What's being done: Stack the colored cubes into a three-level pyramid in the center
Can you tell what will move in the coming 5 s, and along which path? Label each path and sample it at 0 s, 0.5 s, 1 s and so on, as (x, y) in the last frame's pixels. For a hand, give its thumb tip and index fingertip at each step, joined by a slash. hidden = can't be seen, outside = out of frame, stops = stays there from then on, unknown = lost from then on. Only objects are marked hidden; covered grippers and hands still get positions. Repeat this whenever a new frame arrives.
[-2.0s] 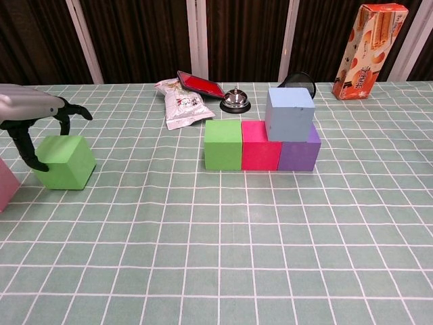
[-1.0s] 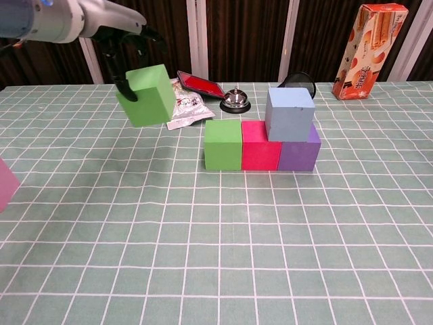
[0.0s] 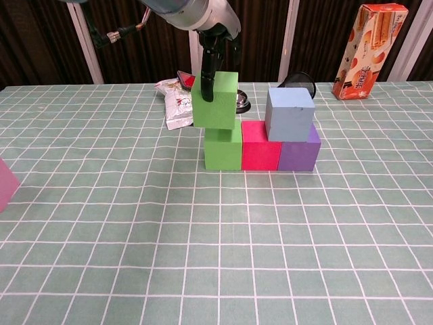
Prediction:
green cube: (215, 100) (221, 102) (231, 105) (241, 108) (244, 110) (244, 112) stops
five-fingered robot hand: (208, 100)/(215, 74) (215, 101)/(220, 77) (226, 105)/(229, 80) (236, 109)/(240, 84) (239, 111)/(242, 85) (240, 113)/(243, 87) stops

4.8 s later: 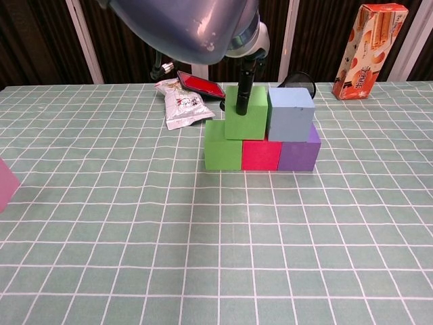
five-fingered robot hand: (242, 113)/(245, 89) (243, 110)/(246, 88) (244, 110)/(247, 87) (245, 110)/(248, 87) (244, 112)/(247, 88) (245, 114)/(248, 90) (245, 115)/(249, 89) (244, 116)/(248, 86) (235, 109)/(240, 76) (203, 95)/(211, 59) (116, 81)/(129, 30)

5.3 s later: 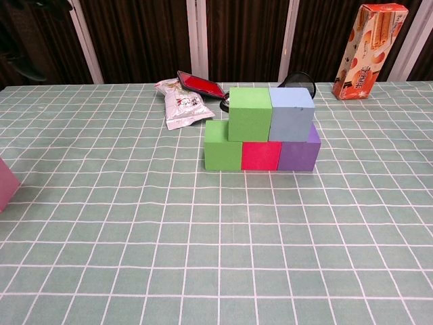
pink cube: (1, 184) (1, 184) (1, 184) (1, 184) (1, 184) (4, 182) (26, 155) (98, 84) (187, 48) (242, 55) (273, 64)
five-fingered robot hand: (43, 79)/(58, 17) outside outside outside outside outside (12, 162)/(14, 124) (83, 88)/(90, 46) (178, 46)/(182, 17) (239, 52)/(240, 26) (271, 62)/(271, 37)

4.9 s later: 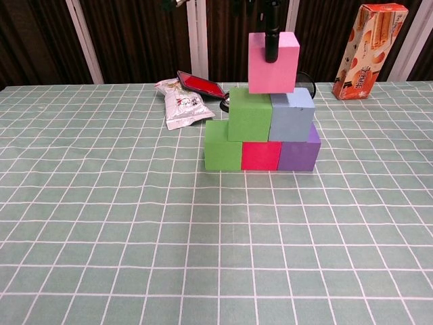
pink cube: (273, 62) (274, 69) (275, 73) (275, 74) (274, 74) (275, 75) (275, 74) (281, 72) (281, 75) (277, 76) (277, 77)
five-fingered robot hand: (271, 61)/(271, 35) (272, 68)/(272, 42) (274, 71)/(273, 46) (275, 73)/(274, 47) (273, 73)/(273, 47) (273, 74)/(273, 48) (274, 74)/(274, 48) (282, 71)/(280, 45) (281, 74)/(279, 47) (273, 79)/(273, 47) (264, 80)/(266, 46)

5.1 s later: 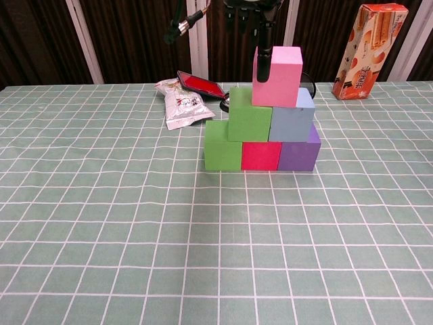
five-fingered robot hand: (262, 81)/(265, 46) (260, 79)/(262, 45) (261, 79)/(263, 44) (268, 84)/(268, 49) (263, 84)/(265, 49) (263, 82)/(265, 48) (261, 81)/(263, 46) (261, 82)/(262, 47) (260, 82)/(261, 47) (259, 81)/(260, 46) (257, 79)/(256, 43)

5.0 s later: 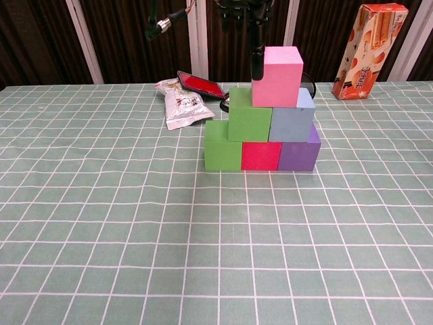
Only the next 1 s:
five-fingered robot hand: (257, 79)/(256, 43) (266, 49)/(257, 10) outside

